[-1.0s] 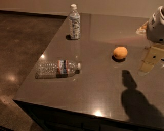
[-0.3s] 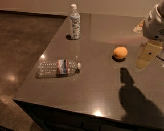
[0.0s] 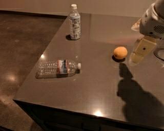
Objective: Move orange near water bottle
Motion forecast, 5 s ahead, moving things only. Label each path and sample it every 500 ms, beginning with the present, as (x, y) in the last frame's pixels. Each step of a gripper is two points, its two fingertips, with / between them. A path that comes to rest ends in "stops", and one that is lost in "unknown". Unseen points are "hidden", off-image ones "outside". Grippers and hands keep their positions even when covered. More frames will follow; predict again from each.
orange: (120, 53) (120, 53) (120, 53) (120, 53) (120, 53) (118, 52) (115, 51) (104, 52) (93, 52) (87, 52) (83, 53)
robot gripper: (132, 64)/(132, 29) (125, 59)/(130, 29) (120, 59)/(127, 32) (118, 60)/(123, 37) (116, 61)/(119, 42) (114, 59)/(116, 45) (112, 57)/(113, 48) (102, 58)/(101, 48) (92, 58)/(90, 48) (86, 57)/(83, 48) (84, 59)/(79, 49)

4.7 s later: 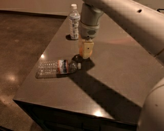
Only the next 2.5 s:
orange: (86, 52) (82, 53) (79, 54) (78, 54) (78, 53) (78, 52)
robot gripper: (85, 58)/(82, 48) (83, 60)/(78, 50) (81, 60)/(74, 50) (79, 60)/(73, 51) (81, 61)/(69, 46) (84, 61)/(65, 41)

